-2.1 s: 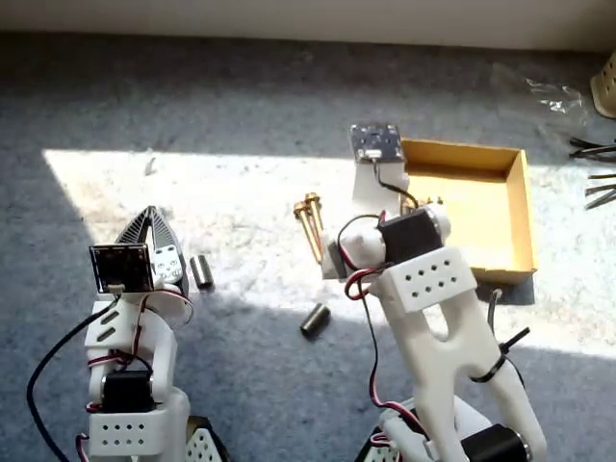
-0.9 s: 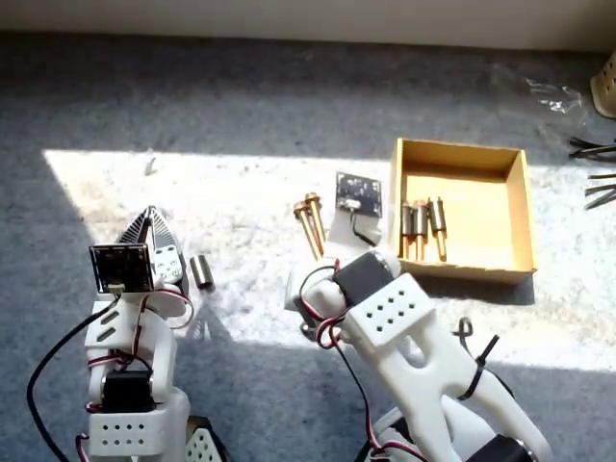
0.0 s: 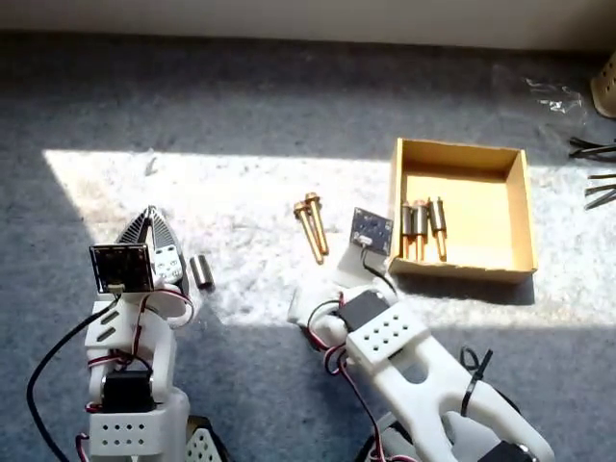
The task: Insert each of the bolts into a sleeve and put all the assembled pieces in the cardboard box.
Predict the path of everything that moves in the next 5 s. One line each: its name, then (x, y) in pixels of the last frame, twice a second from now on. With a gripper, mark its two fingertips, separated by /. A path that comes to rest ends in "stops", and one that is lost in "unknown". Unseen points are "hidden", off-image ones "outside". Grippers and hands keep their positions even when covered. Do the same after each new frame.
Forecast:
right gripper: (317, 310)/(338, 320) (311, 317)/(332, 326) (311, 315)/(332, 326) (312, 314)/(332, 325) (311, 316)/(333, 323) (310, 318)/(333, 320) (313, 320)/(335, 318) (314, 322)/(336, 316) (312, 324)/(333, 315) (308, 310)/(329, 300) (307, 309)/(327, 300)

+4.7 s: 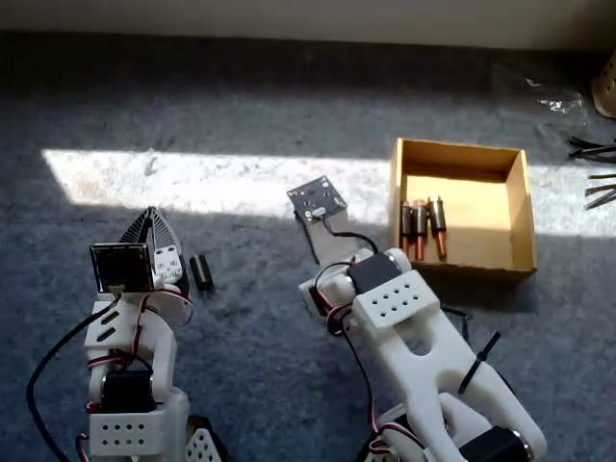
dark metal sleeve: hidden hidden hidden hidden hidden hidden hidden (333, 276) (358, 272) (361, 276) (372, 274)
left gripper: (150, 207)/(155, 207) (150, 207)/(155, 207) (150, 207)/(155, 207) (150, 207)/(155, 207) (150, 207)/(155, 207) (149, 207)/(154, 207) (150, 207)/(154, 207) (154, 210)/(158, 210) (159, 208)/(164, 208) (167, 200)/(173, 200) (218, 207)/(227, 208)
right gripper: (307, 304)/(327, 295) (307, 313)/(327, 303) (306, 314)/(327, 305) (305, 315)/(327, 307) (305, 318)/(325, 311) (305, 322)/(324, 316) (309, 303)/(326, 296) (324, 280)/(341, 274) (348, 276)/(367, 271) (351, 279)/(371, 274) (362, 277)/(382, 273)

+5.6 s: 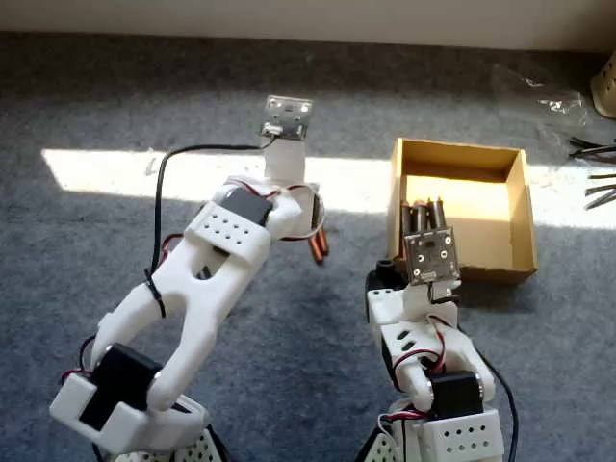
left gripper: (279, 217)/(291, 218) (286, 219)/(307, 215) (291, 222)/(314, 218) (291, 226)/(313, 221) (288, 225)/(310, 220) (287, 224)/(308, 219) (289, 223)/(309, 218) (291, 223)/(306, 218) (292, 223)/(305, 220) (292, 222)/(305, 218) (293, 218)/(305, 216)

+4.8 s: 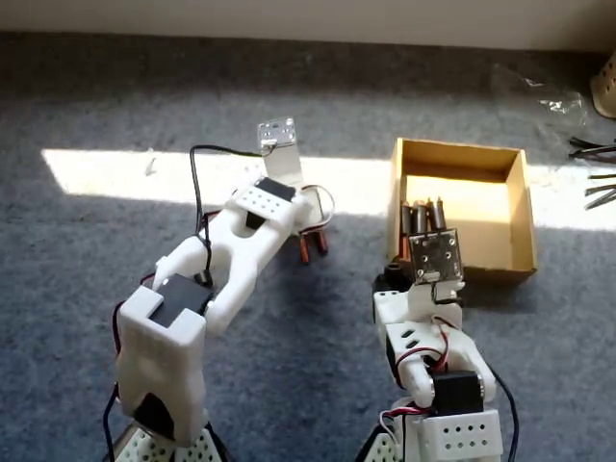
dark metal sleeve: (393, 274) (393, 274) (380, 280) (350, 287) (321, 284) (296, 282) (282, 273) (285, 269) (286, 269) (285, 269) (286, 264)
copper-coloured flange bolt: (300, 232) (295, 234) (283, 234) (276, 228) hidden (265, 199) (256, 195) (245, 194) (244, 195) (244, 194) (261, 206)
left gripper: (293, 218)/(305, 216) (290, 218)/(302, 218) (283, 215)/(295, 219) (276, 204)/(288, 210) (267, 189)/(280, 195) (260, 190)/(275, 197) (247, 191)/(267, 196) (237, 193)/(258, 194) (236, 194)/(257, 194) (236, 194)/(257, 193) (253, 205)/(275, 204)
right gripper: (382, 277)/(402, 274) (382, 277)/(402, 274) (370, 283)/(390, 279) (340, 291)/(359, 283) (310, 288)/(329, 277) (286, 285)/(304, 273) (271, 273)/(290, 262) (273, 269)/(294, 257) (274, 268)/(294, 257) (273, 269)/(293, 257) (275, 265)/(292, 250)

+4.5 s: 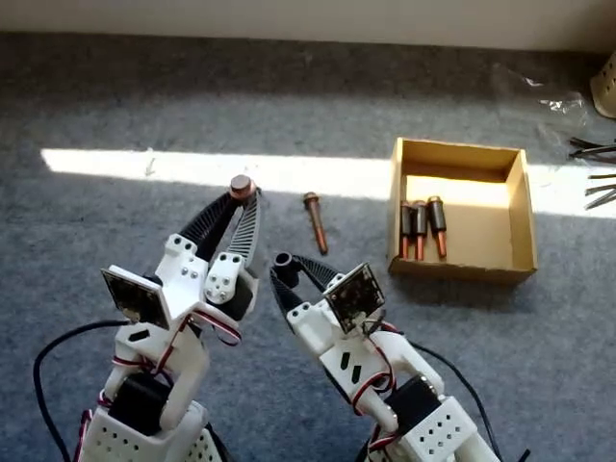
dark metal sleeve: (285, 269) (286, 264) (282, 267) (283, 267) (287, 264) (288, 263) (289, 263) (290, 262) (292, 262) (294, 260) (295, 257)
copper-coloured flange bolt: (244, 194) (261, 206) (265, 209) (265, 209) (271, 215) (277, 222) (278, 225) (280, 227) (282, 231) (285, 231) (288, 229)
left gripper: (236, 194)/(257, 193) (253, 205)/(275, 204) (257, 208)/(278, 207) (257, 208)/(278, 207) (263, 214)/(284, 213) (269, 221)/(290, 220) (270, 223)/(292, 223) (272, 226)/(293, 225) (275, 229)/(295, 228) (275, 226)/(298, 227) (274, 221)/(301, 225)
right gripper: (273, 269)/(293, 257) (275, 265)/(292, 250) (271, 268)/(287, 253) (272, 268)/(287, 253) (275, 264)/(292, 248) (277, 264)/(295, 248) (278, 264)/(295, 248) (280, 264)/(297, 249) (282, 264)/(300, 250) (284, 262)/(301, 248) (285, 259)/(303, 246)

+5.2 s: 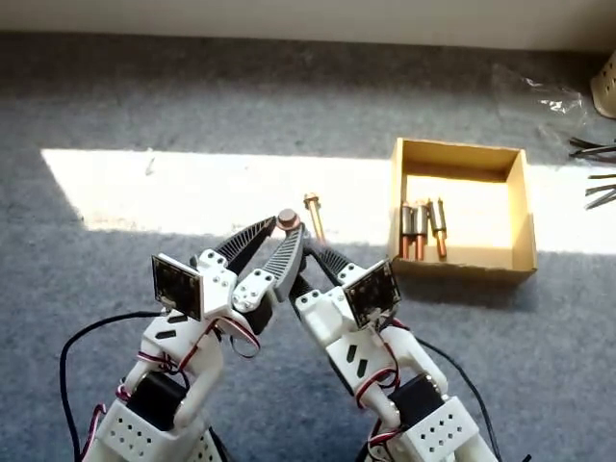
dark metal sleeve: (295, 256) (294, 256) (322, 258) (373, 227) (424, 196) hidden hidden hidden hidden (459, 217) (457, 217)
copper-coloured flange bolt: (289, 228) (293, 246) (321, 249) (373, 223) (424, 196) hidden hidden hidden hidden (461, 224) (459, 224)
left gripper: (274, 218)/(302, 224) (279, 219)/(317, 231) (254, 205)/(288, 210) (226, 212)/(245, 215) (197, 218)/(202, 219) (168, 226)/(173, 226) (156, 230)/(161, 230) stops
right gripper: (286, 258)/(303, 244) (284, 258)/(302, 244) (310, 256)/(331, 245) (362, 228)/(383, 222) (415, 199)/(435, 198) (446, 204)/(465, 205) (456, 208)/(474, 210) (453, 212)/(472, 212) (451, 215)/(472, 215) (436, 215)/(458, 214) (400, 212)/(421, 206)

